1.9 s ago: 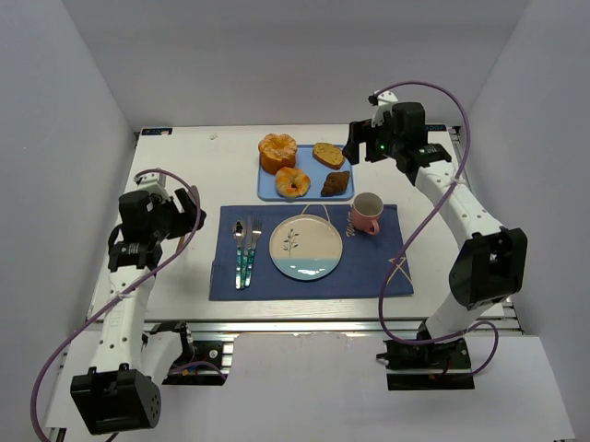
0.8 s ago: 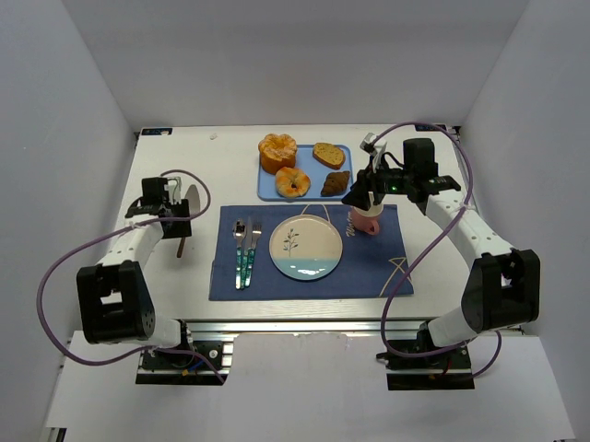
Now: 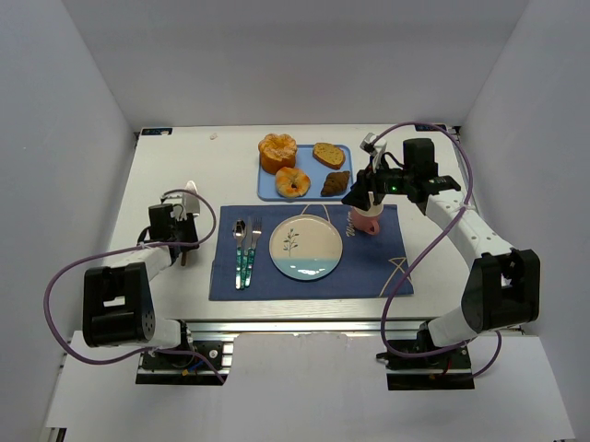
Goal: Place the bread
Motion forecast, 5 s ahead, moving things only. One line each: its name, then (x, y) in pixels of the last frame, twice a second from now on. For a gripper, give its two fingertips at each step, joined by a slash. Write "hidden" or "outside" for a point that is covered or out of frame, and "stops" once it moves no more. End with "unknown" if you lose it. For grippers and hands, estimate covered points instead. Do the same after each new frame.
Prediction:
metal cake server with wooden handle: (188, 220) (187, 220) (187, 221) (187, 221) (185, 219) (194, 175) (259, 162) (289, 168) (299, 169) (301, 173) (302, 176)
robot's left gripper: (182, 242)/(196, 240) (180, 244)/(191, 242) (179, 242)/(189, 241) (180, 243)/(187, 242) (182, 242)/(184, 242) (184, 188)/(186, 188) (243, 177)/(245, 178) (273, 180)/(275, 181) (286, 180)/(288, 181) (286, 184)/(288, 186) (291, 185)/(294, 186)
robot's right gripper: (342, 200)/(351, 189) (342, 200)/(352, 188) (342, 201)/(352, 189) (343, 201)/(352, 189) (343, 201)/(353, 189) (352, 196)/(361, 186) (380, 172)/(383, 170) (390, 169)/(393, 167) (387, 174)/(390, 172) stops

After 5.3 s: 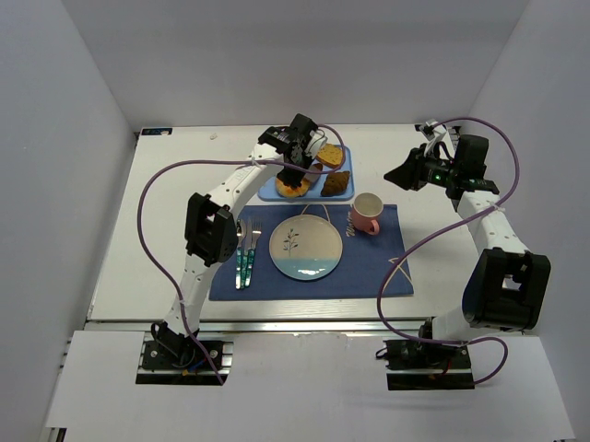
metal cake server with wooden handle: (303, 177) (305, 177) (308, 176) (310, 174) (312, 171) (314, 170) (313, 172) (312, 171) (311, 164) (308, 159) (294, 181)
slice of bread: (328, 155) (329, 154) (330, 153) (331, 153) (331, 152) (333, 153) (332, 155) (331, 153) (332, 143) (330, 134) (316, 154)
robot's left gripper: (291, 187)/(294, 188) (292, 188)/(295, 189) (294, 192)/(296, 193) (296, 187)/(298, 188) (299, 183)/(301, 184) (302, 183)/(304, 184) (298, 190)/(300, 191) (298, 187)/(300, 188) (298, 183)/(300, 184) (296, 172)/(298, 173) (277, 199)/(279, 200)
robot's right gripper: (385, 175)/(389, 173) (385, 175)/(389, 173) (385, 175)/(390, 173) (385, 178)/(390, 176) (385, 180)/(390, 178) (385, 181)/(390, 179) (385, 182)/(390, 180) (385, 182)/(390, 180) (384, 186)/(389, 184) stops

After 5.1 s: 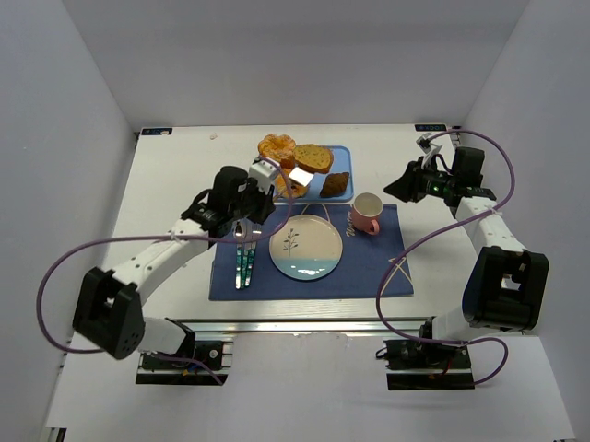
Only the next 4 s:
metal cake server with wooden handle: (291, 185) (286, 225) (284, 242) (284, 240) (281, 241) (273, 229) (232, 210) (184, 208) (188, 215)
slice of bread: (313, 157) (310, 202) (307, 226) (305, 230) (306, 225) (307, 232) (307, 238) stops
robot's left gripper: (273, 206)/(275, 207) (259, 242)/(261, 244) (255, 268)/(257, 270) (258, 252)/(260, 254) (257, 251)/(260, 253) (252, 277)/(255, 278) (212, 207)/(215, 206) (186, 227)/(189, 227) (171, 232)/(193, 231)

